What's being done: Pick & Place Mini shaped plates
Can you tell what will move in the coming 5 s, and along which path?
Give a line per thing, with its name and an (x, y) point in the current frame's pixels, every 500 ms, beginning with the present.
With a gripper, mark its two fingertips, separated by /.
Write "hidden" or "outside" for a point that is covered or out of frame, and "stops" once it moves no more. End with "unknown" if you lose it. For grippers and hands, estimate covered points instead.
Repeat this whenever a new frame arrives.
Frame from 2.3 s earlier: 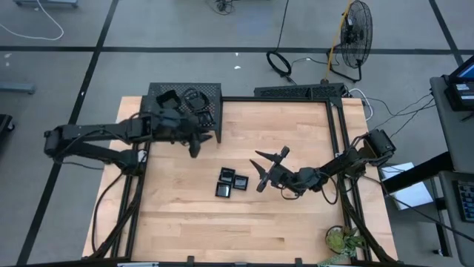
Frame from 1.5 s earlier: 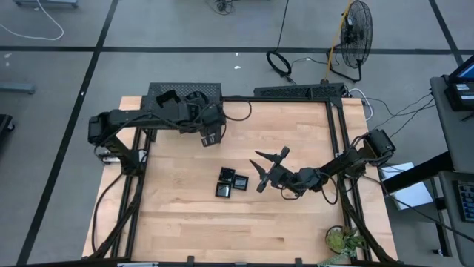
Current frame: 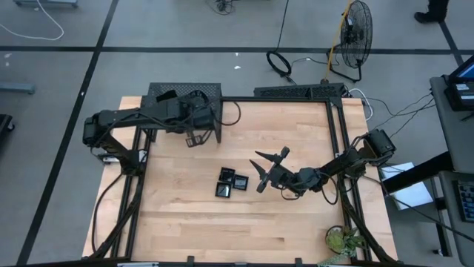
robot's left gripper: (193, 119)/(193, 119) (188, 124)/(188, 124) (188, 122)/(188, 123) (185, 113)/(187, 120) (181, 114)/(184, 121) (189, 128)/(192, 135) (193, 141)/(196, 149) (194, 142)/(196, 150) (194, 143)/(196, 151) (195, 144)/(196, 151) (203, 160)/(202, 168)
robot's right gripper: (251, 159)/(255, 152) (251, 159)/(255, 152) (251, 159)/(255, 152) (251, 159)/(255, 152) (251, 160)/(256, 153) (246, 174)/(250, 166) (239, 178)/(241, 171) (237, 179)/(239, 172) (239, 179)/(240, 175) (239, 178)/(239, 178) (241, 153)/(241, 153)

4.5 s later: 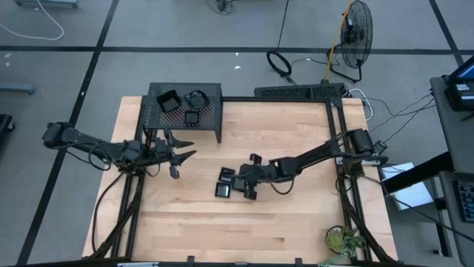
small black square plate: (239, 184) (237, 174) (234, 165) (233, 160) (228, 156) (206, 135) (186, 114) (187, 114) (189, 116) stops
robot's left gripper: (195, 144)/(196, 151) (203, 160)/(202, 168) (226, 155)/(228, 166) (229, 148)/(232, 157) (229, 154)/(230, 155) (202, 128)/(202, 128) (181, 111)/(181, 111) (182, 111)/(183, 111) (181, 109)/(184, 111) (192, 120)/(196, 126) (193, 155)/(192, 163)
robot's right gripper: (239, 178)/(239, 178) (241, 153)/(241, 153) (238, 157)/(238, 157) (237, 157)/(237, 157) (237, 158)/(237, 157) (236, 167)/(242, 157) (236, 165)/(242, 156) (236, 165)/(242, 155) (235, 165)/(242, 155) (234, 168)/(240, 158) (230, 172)/(234, 163)

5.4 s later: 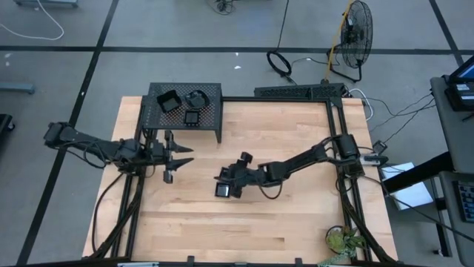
small black square plate: (227, 175) (227, 175) (227, 174) (227, 173) (226, 170) (225, 159) (229, 153) (229, 153) (228, 152) (223, 148) (206, 131)
robot's left gripper: (194, 151)/(194, 159) (194, 151)/(194, 159) (194, 151)/(194, 159) (194, 151)/(194, 159) (194, 151)/(194, 159) (199, 155)/(199, 163) (214, 152)/(216, 162) (221, 144)/(225, 154) (224, 150)/(225, 154) (224, 151)/(224, 151) (196, 122)/(196, 122)
robot's right gripper: (225, 176)/(228, 167) (228, 173)/(230, 167) (229, 169)/(231, 165) (231, 169)/(231, 167) (231, 169)/(231, 169) (230, 157)/(230, 157) (235, 152)/(235, 152) (235, 152)/(235, 152) (234, 152)/(234, 152) (233, 154)/(233, 154) (231, 160)/(235, 153)

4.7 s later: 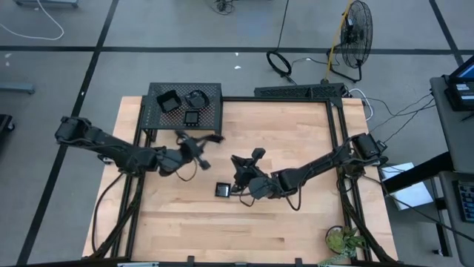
small black square plate: (215, 138) (200, 126) (189, 116) (189, 116) (190, 116) (190, 116) (193, 117) stops
robot's left gripper: (213, 138)/(213, 138) (187, 114)/(187, 114) (183, 112)/(184, 113) (185, 114)/(188, 117) (173, 111)/(177, 113) (178, 118)/(182, 120) (184, 115)/(187, 117) (182, 115)/(186, 118) (191, 126)/(193, 130) (195, 147)/(195, 151) (195, 147)/(195, 152)
robot's right gripper: (232, 156)/(233, 155) (230, 160)/(236, 152) (230, 160)/(236, 152) (228, 163)/(233, 155) (225, 169)/(229, 159) (224, 167)/(229, 158) (224, 167)/(229, 158) (224, 167)/(229, 158) (224, 179)/(227, 170) (224, 187)/(226, 179) (227, 185)/(229, 179)

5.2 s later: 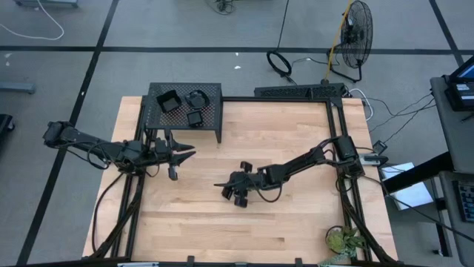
small black square plate: (228, 191) (226, 192) (221, 180) (220, 148) (220, 147) (220, 145) (195, 136) (193, 117) stops
robot's left gripper: (195, 147)/(196, 152) (195, 148)/(196, 152) (197, 159)/(197, 164) (206, 148)/(207, 155) (214, 146)/(216, 157) (214, 141)/(217, 147) (205, 133)/(206, 134) (188, 119)/(188, 119) (188, 116)/(189, 116) (186, 112)/(190, 115) (182, 112)/(185, 118)
robot's right gripper: (229, 188)/(231, 183) (230, 188)/(230, 187) (227, 177)/(227, 177) (229, 143)/(229, 143) (228, 142)/(228, 142) (228, 142)/(228, 142) (226, 151)/(230, 146) (224, 155)/(232, 146) (222, 157)/(228, 148) stops

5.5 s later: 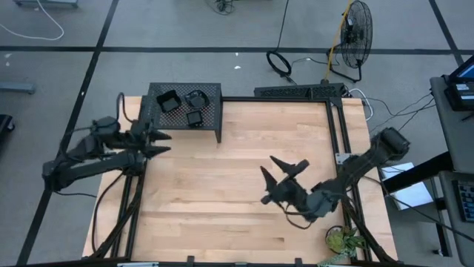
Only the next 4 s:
robot's left gripper: (172, 137)/(171, 147) (177, 149)/(174, 159) (178, 152)/(175, 162) (180, 151)/(177, 162) (185, 143)/(185, 152) (185, 139)/(186, 148) stops
robot's right gripper: (262, 164)/(271, 156) (269, 162)/(271, 151) (292, 151)/(294, 141) (294, 161)/(294, 151) (294, 158)/(296, 148) stops

